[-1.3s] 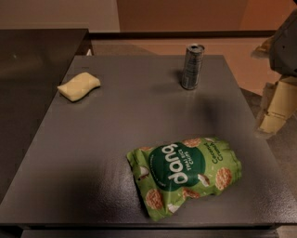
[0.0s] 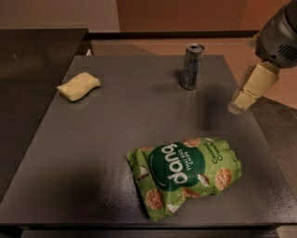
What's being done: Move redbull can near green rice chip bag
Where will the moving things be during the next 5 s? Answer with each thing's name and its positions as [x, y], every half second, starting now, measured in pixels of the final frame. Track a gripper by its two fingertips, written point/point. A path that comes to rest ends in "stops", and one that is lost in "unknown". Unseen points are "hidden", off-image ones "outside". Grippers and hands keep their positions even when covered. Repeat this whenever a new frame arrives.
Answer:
silver Red Bull can: [193, 67] [193, 67] [193, 67] [193, 67] [193, 67] [193, 67] [195, 68] [197, 68] [194, 75] [190, 86] [187, 97]
robot gripper: [233, 111]/[249, 44] [218, 98]/[232, 53] [203, 85]/[214, 62] [196, 78]/[205, 59] [189, 72]/[196, 56] [185, 68]/[191, 54] [189, 67]/[193, 56] [193, 66]/[194, 58] [191, 73]/[192, 65] [188, 84]/[188, 76] [186, 96]/[185, 86]

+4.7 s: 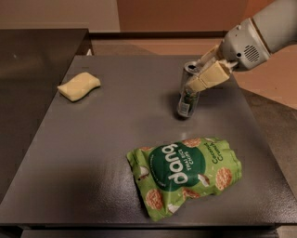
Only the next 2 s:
silver Red Bull can: [189, 90] [187, 99] [185, 106] stops
robot gripper: [187, 88]/[187, 79] [185, 98]/[184, 88] [182, 105]/[182, 94] [182, 107]/[181, 94] [181, 108]/[179, 91]

